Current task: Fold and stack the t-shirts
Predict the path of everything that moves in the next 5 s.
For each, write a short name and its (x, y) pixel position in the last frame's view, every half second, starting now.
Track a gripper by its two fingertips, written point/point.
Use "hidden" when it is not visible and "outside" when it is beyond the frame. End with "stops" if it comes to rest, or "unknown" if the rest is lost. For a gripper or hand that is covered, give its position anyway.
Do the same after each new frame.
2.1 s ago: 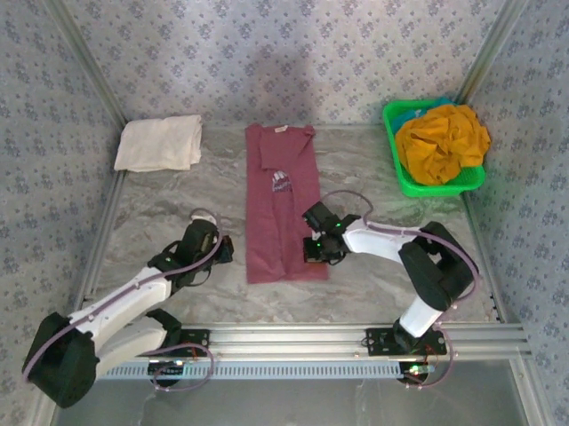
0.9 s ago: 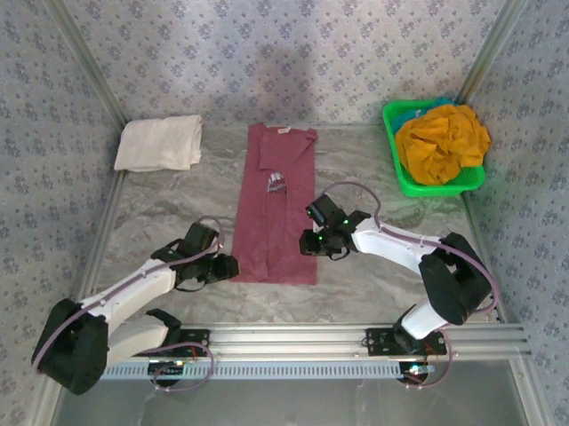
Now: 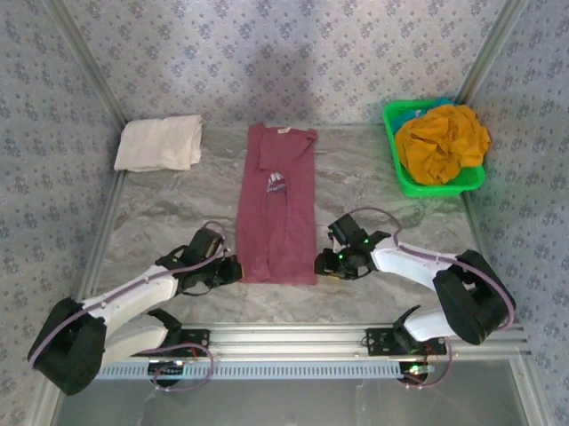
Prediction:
maroon t-shirt: (277, 207) (278, 209) (276, 212) (276, 213) (276, 215) (276, 202) (276, 189) (276, 183) stops
robot's left gripper: (243, 271)/(243, 271) (235, 273)/(235, 273) (230, 279)/(230, 279) (229, 280)/(229, 280) (231, 283)/(231, 283) (235, 226)/(235, 226) (237, 189)/(237, 189) (237, 173)/(237, 173) (223, 155)/(232, 153) (249, 186)/(255, 185) (251, 162)/(258, 161)
robot's right gripper: (317, 271)/(328, 273) (309, 272)/(321, 275) (309, 276)/(318, 278) (312, 277)/(313, 277) (319, 276)/(320, 276) (311, 228)/(311, 228) (311, 193)/(311, 193) (310, 178)/(312, 179) (320, 165)/(325, 167) (295, 183)/(297, 184) (306, 163)/(308, 164)

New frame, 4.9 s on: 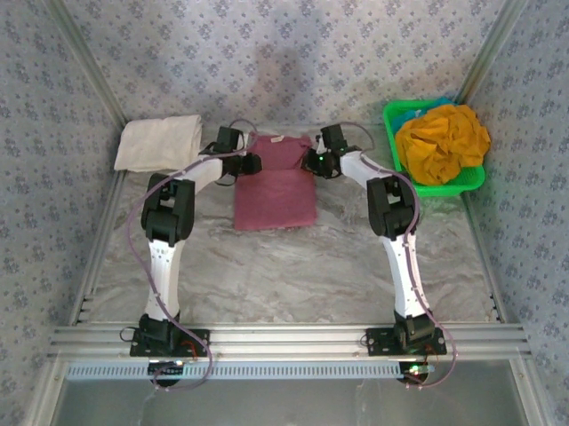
maroon t-shirt: (276, 183) (276, 183) (276, 183) (276, 183) (276, 183) (278, 198) (282, 220) (283, 222) (283, 207) (282, 202) (282, 199)
robot's left gripper: (253, 163)/(260, 162) (222, 175)/(235, 172) (227, 219)/(239, 216) (237, 220)/(246, 217) (243, 217)/(244, 217) (240, 225)/(240, 225) (239, 255)/(239, 255) (238, 247)/(238, 247) (237, 205)/(237, 205) (240, 180)/(240, 180) (232, 165)/(245, 162)
robot's right gripper: (304, 164)/(306, 165) (310, 186)/(318, 188) (314, 219)/(324, 222) (310, 214)/(320, 218) (307, 215)/(310, 215) (312, 228)/(312, 228) (318, 263)/(319, 263) (319, 251)/(319, 251) (318, 207)/(319, 207) (319, 184)/(319, 185) (314, 168)/(325, 173)

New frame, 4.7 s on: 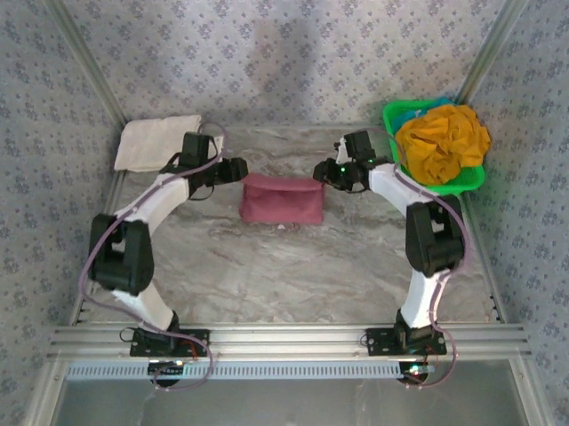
maroon t-shirt: (282, 200) (282, 198) (282, 197) (283, 195) (283, 195) (278, 195) (259, 193) (248, 178) (230, 153) (205, 126) (178, 122)
robot's left gripper: (233, 169)/(246, 166) (251, 177)/(260, 176) (257, 195)/(264, 195) (240, 180)/(260, 176) (246, 194)/(269, 191) (255, 192)/(258, 191) (225, 193)/(225, 193) (222, 165)/(222, 165) (212, 136)/(212, 136) (187, 103)/(187, 103) (161, 105)/(161, 105)
robot's right gripper: (315, 175)/(324, 179) (305, 178)/(309, 178) (301, 204)/(302, 204) (297, 187)/(310, 189) (298, 190)/(313, 193) (304, 193)/(320, 196) (313, 193)/(329, 197) (314, 191)/(330, 196) (310, 188)/(324, 192) (307, 194)/(322, 199) (302, 208)/(317, 212)

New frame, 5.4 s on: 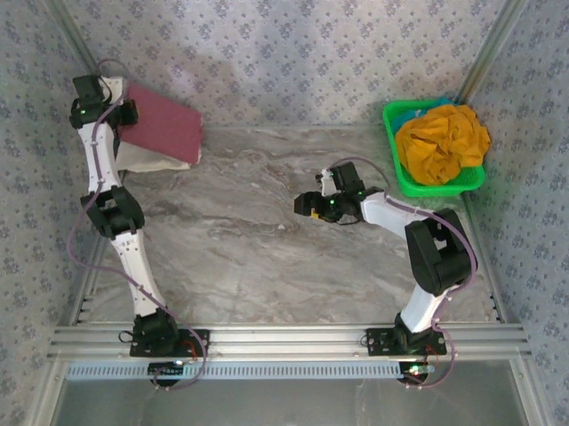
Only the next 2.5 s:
maroon t-shirt: (163, 125) (164, 140) stops
robot's left gripper: (132, 108)/(132, 108) (102, 124)/(132, 121) (155, 166)/(187, 161) (162, 206)/(193, 202) (160, 204)/(191, 202) (160, 200)/(191, 197)
robot's right gripper: (295, 208)/(310, 212) (294, 205)/(311, 208) (327, 179)/(358, 175) (384, 208)/(417, 211) (377, 208)/(408, 207) (379, 201)/(410, 201)

